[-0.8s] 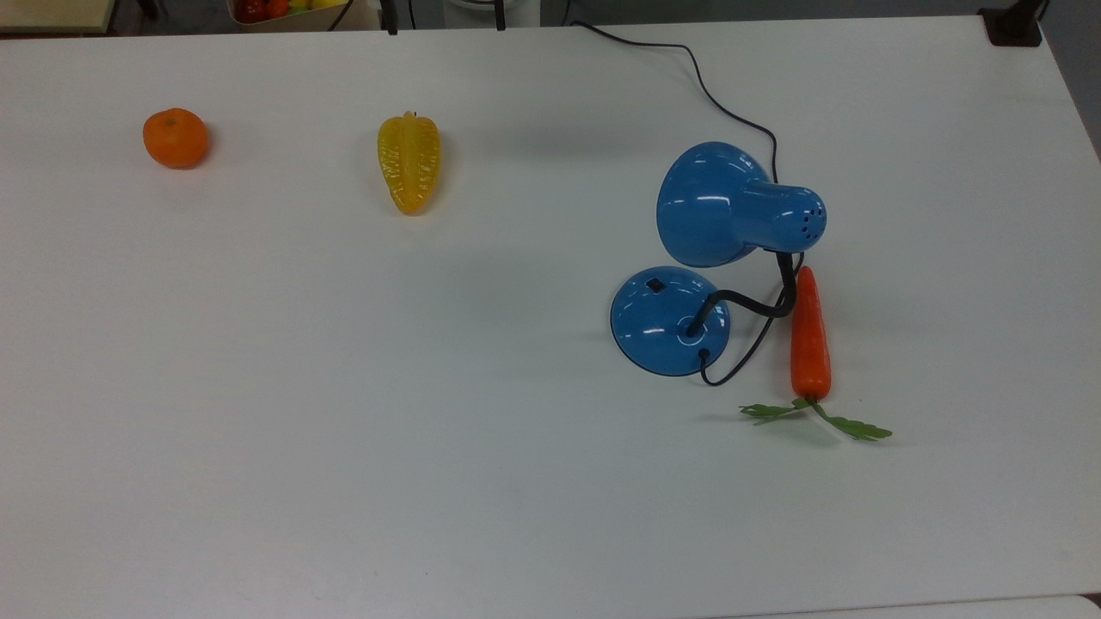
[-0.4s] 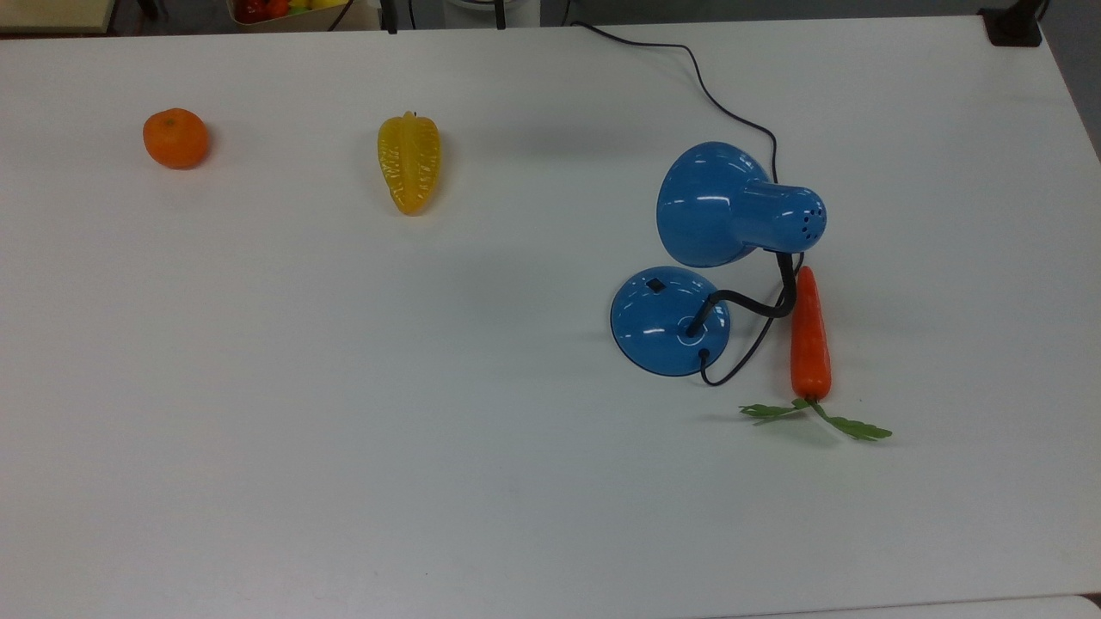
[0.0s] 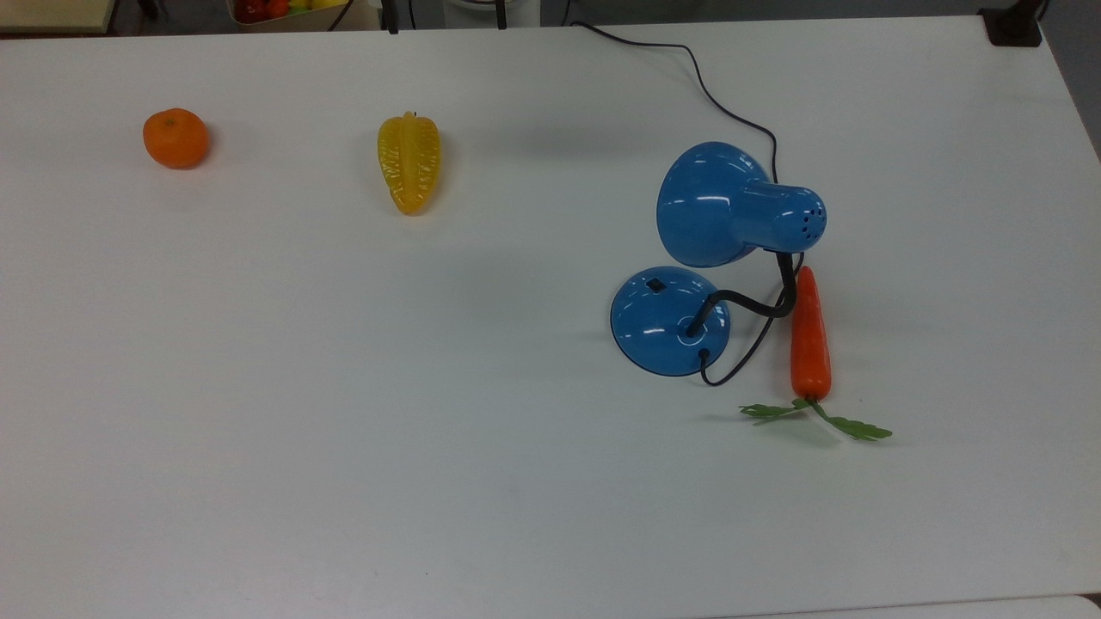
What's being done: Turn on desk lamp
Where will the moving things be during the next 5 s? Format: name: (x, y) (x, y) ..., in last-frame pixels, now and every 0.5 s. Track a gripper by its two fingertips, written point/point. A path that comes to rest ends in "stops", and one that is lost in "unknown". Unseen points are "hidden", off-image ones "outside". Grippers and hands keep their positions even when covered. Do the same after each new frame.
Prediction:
gripper: (400, 27)/(498, 21) (410, 34)/(489, 29) (436, 43)/(466, 41) (465, 54)/(466, 54) (504, 83)/(505, 83) (530, 129)/(531, 129) (556, 179)/(557, 179) (586, 229)/(587, 229) (619, 258)/(620, 257) (642, 281)/(643, 281) (663, 285)/(663, 285)

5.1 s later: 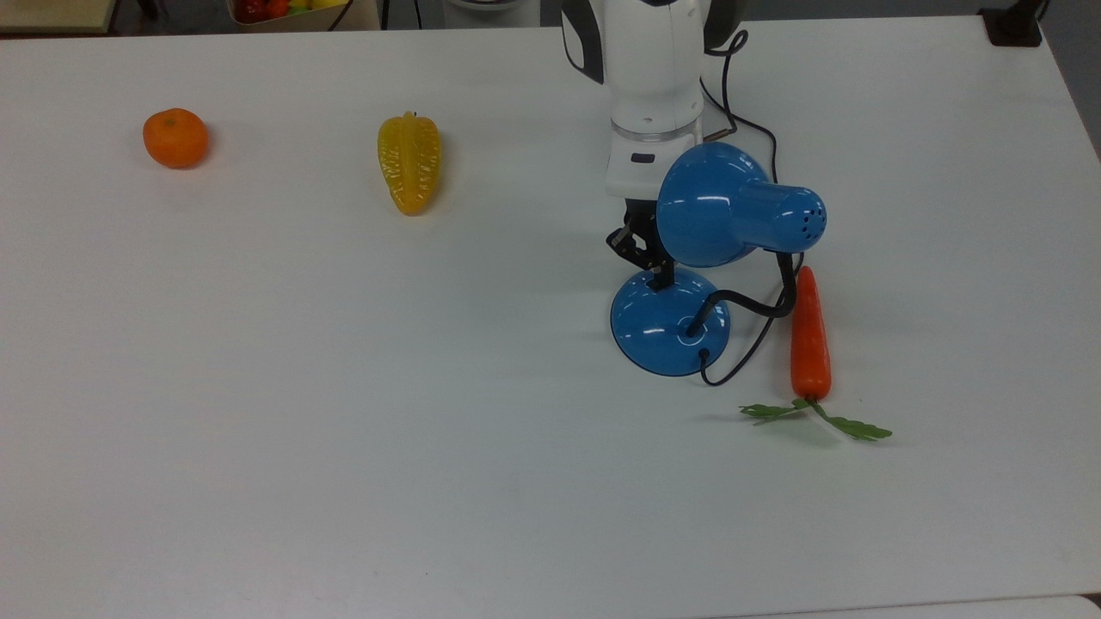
gripper: (664, 287)/(665, 286) (666, 289)/(666, 288) (663, 290)/(664, 290) (663, 290)/(664, 290) (664, 293)/(664, 292) (663, 293)/(664, 293) (641, 285)/(641, 285) (609, 242)/(609, 241) (552, 153)/(553, 153) (488, 61)/(491, 60) (410, 21)/(478, 15)

